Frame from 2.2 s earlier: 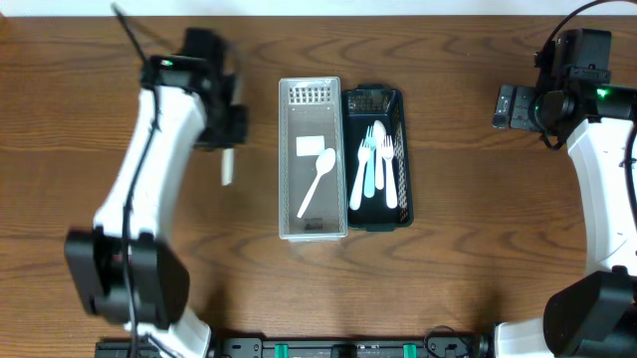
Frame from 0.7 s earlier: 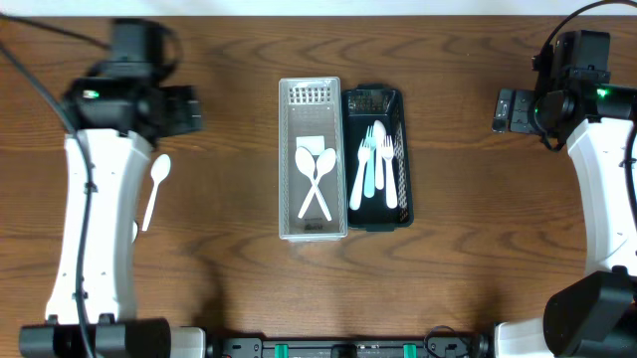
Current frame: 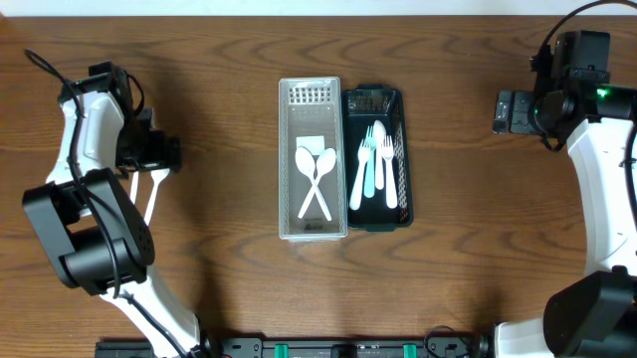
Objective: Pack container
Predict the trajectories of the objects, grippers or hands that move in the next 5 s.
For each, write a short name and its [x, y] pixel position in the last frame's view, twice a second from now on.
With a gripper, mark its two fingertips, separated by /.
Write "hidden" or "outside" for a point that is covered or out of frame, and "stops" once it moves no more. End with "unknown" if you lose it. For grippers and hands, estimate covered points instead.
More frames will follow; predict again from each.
white plastic spoon: [155, 190] [155, 190] [155, 190] [155, 190] [159, 191] [163, 192] [164, 191] [164, 191] [164, 191] [166, 193] [172, 180]
robot's left gripper: [130, 175]/[176, 170] [135, 176]/[180, 173] [139, 182]/[183, 179] [143, 189]/[187, 186] [155, 193]/[176, 192] [161, 193]/[171, 192] [164, 193]/[168, 193] [160, 190]/[170, 189] [161, 189]/[171, 188] [168, 196]/[170, 196] [169, 201]/[171, 200]

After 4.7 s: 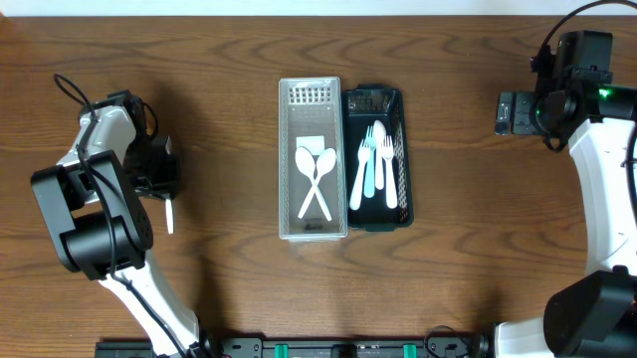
white plastic spoon: [167, 194] [175, 170] [273, 135] [312, 153] [318, 160] stops
robot's left gripper: [168, 198]/[170, 198] [175, 175]/[177, 175] [277, 132]/[278, 132] [310, 159]/[312, 159] [298, 154]/[311, 156] [116, 114]/[142, 103] [61, 174]/[105, 161] [106, 199]/[144, 192] [108, 214]/[143, 206] [113, 214]/[142, 206] [122, 212]/[133, 208]
robot's right gripper: [503, 116]/[558, 119] [503, 116]/[558, 119] [503, 116]/[558, 119] [503, 117]/[558, 121] [503, 117]/[558, 121] [502, 126]/[556, 129] [501, 129]/[556, 133] stops

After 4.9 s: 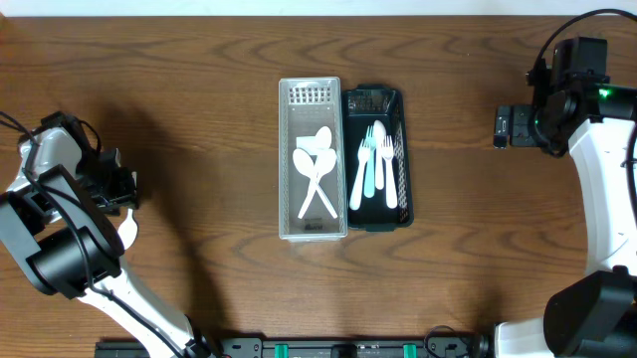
white plastic spoon: [129, 213] [128, 212] [171, 194] [227, 171] [282, 148] [311, 184] [305, 186] stops
robot's left gripper: [121, 212]/[135, 208] [127, 210]/[129, 210] [127, 210]/[128, 209] [157, 164]/[158, 164] [283, 142]/[284, 142] [305, 162]/[325, 164] [219, 90]/[273, 88] [107, 51]/[160, 31] [110, 109]/[165, 90] [136, 188]/[193, 175] [133, 189]/[190, 176]
robot's right gripper: [501, 133]/[555, 136] [501, 133]/[555, 136] [503, 133]/[558, 136] [505, 129]/[559, 132] [506, 126]/[561, 129] [506, 123]/[561, 126] [503, 86]/[557, 89] [484, 33]/[537, 33] [521, 53]/[579, 57] [513, 118]/[572, 124] [506, 142]/[563, 148]

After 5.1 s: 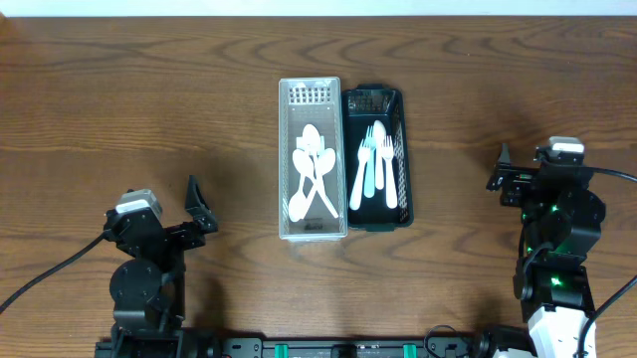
robot's left gripper: [133, 189]/[191, 176] [146, 211]/[200, 199] [158, 253]/[209, 242] [159, 261]/[210, 251] [159, 261]/[210, 251] [159, 261]/[210, 251] [159, 261]/[210, 251] [159, 277]/[211, 267] [145, 237]/[201, 228] [150, 205]/[206, 200] [154, 206]/[208, 198]
robot's right gripper: [504, 145]/[561, 151] [487, 185]/[539, 190] [480, 219]/[531, 224] [477, 206]/[533, 205] [467, 202]/[522, 199] stops

